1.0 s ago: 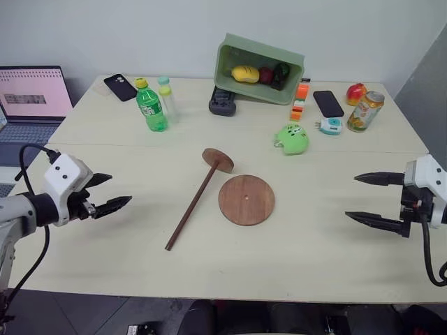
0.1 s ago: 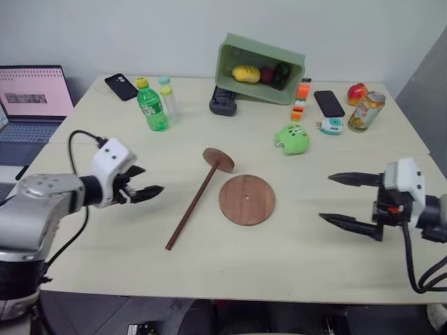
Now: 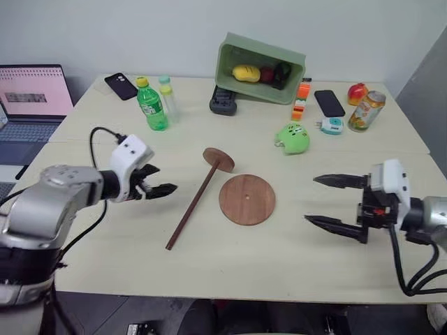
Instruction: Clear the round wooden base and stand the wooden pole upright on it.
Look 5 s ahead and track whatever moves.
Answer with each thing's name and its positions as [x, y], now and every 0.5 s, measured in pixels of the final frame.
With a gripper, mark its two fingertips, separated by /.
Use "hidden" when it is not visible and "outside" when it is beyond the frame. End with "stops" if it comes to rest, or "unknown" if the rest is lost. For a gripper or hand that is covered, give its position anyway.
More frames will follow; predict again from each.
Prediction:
wooden pole with disc top: [201, 188] [201, 188] [201, 188] [201, 188] [203, 184] [223, 131] [251, 111] [269, 117] [261, 124] [257, 127] [254, 130]
left gripper: [177, 186]/[160, 170] [203, 183]/[187, 170] [215, 186]/[200, 174] [210, 195]/[197, 181] [205, 192]/[200, 186] [227, 145]/[222, 140] [259, 135]/[254, 130] [276, 143]/[271, 138] [269, 147]/[264, 142] [266, 149]/[261, 145] [263, 152]/[259, 147]
right gripper: [313, 179]/[304, 216] [287, 187]/[277, 224] [274, 193]/[263, 230] [271, 196]/[260, 235] [268, 192]/[257, 230] [279, 189]/[268, 227] [291, 194]/[278, 229] [297, 198]/[283, 231] [296, 196]/[282, 228] stops

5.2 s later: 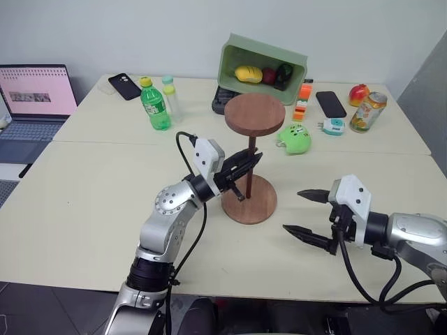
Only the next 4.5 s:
wooden pole with disc top: [253, 131] [254, 132] [256, 131] [258, 133] [260, 135] [258, 137] [252, 139] [256, 141] [249, 141] [234, 136]
left gripper: [263, 153]/[258, 148] [263, 152]/[258, 148] [265, 152]/[259, 147] [266, 154]/[261, 149] [268, 156]/[263, 150] [267, 158]/[262, 152] [262, 160]/[257, 154] [264, 161]/[258, 156] [258, 161]/[253, 156] [244, 180]/[235, 174]

